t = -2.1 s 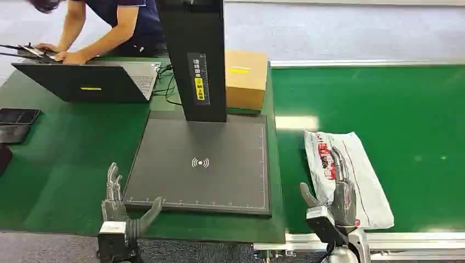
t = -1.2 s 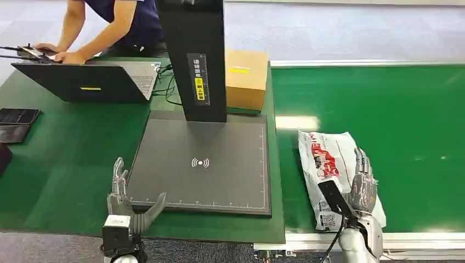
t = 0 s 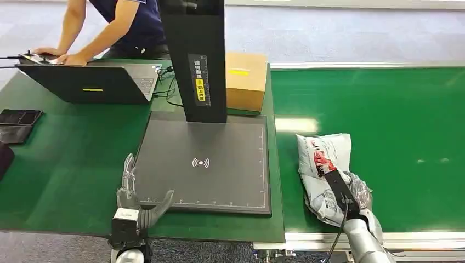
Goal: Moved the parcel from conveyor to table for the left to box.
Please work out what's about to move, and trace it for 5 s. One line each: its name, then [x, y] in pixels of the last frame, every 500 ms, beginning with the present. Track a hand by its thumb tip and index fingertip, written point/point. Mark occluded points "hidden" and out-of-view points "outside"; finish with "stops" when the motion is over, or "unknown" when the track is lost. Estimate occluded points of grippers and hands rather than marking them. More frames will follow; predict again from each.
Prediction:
white plastic parcel with red print: [332, 180] [323, 179] [308, 176] [271, 160] [236, 152] [213, 165] [208, 169] stops
left robot hand: [171, 191]/[131, 154] [173, 189]/[132, 152] [174, 187]/[134, 149] [177, 182]/[137, 144] [181, 179]/[141, 141] [186, 179]/[147, 139] [190, 179]/[152, 138] [190, 180]/[151, 140] [186, 183]/[147, 145] [182, 187]/[143, 149] [181, 188]/[143, 149]
right robot hand: [331, 178]/[344, 173] [327, 180]/[341, 171] [317, 177]/[330, 165] [281, 160]/[289, 147] [246, 150]/[249, 134] [221, 160]/[224, 145] [214, 162]/[215, 145] [218, 167]/[221, 143] [227, 179]/[239, 146] [235, 190]/[257, 150] [242, 198]/[270, 152]
human hand on the left: [44, 54]/[30, 53] [42, 54]/[29, 55] [40, 54]/[27, 56] [36, 55]/[25, 58] [32, 56]/[23, 59] [31, 55]/[22, 58] [30, 55]/[20, 58] [42, 55]/[32, 59] [73, 56]/[66, 62] [105, 57]/[100, 64] [124, 57]/[121, 65]

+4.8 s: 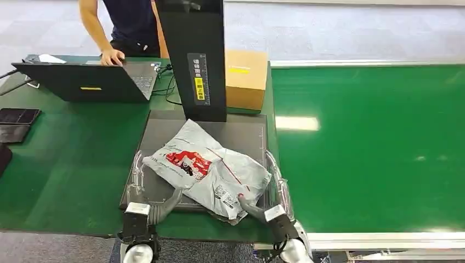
white plastic parcel with red print: [208, 171] [208, 171] [208, 171] [208, 170] [207, 164] [196, 163] [177, 164] [118, 142] [46, 114] [6, 112] [20, 138]
left robot hand: [179, 189]/[140, 151] [183, 187]/[146, 146] [187, 185]/[153, 140] [189, 181]/[162, 135] [188, 166]/[184, 132] [177, 161]/[177, 136] [159, 162]/[151, 146] [99, 147]/[84, 136] [35, 128]/[16, 121] outside [32, 141]/[11, 131]
right robot hand: [240, 198]/[267, 152] [245, 198]/[273, 151] [251, 199]/[279, 151] [255, 198]/[284, 150] [253, 195]/[281, 148] [253, 194]/[281, 148] [254, 195]/[283, 150] [252, 197]/[281, 152] [248, 199]/[275, 152] [243, 200]/[270, 154] [240, 203]/[265, 154]

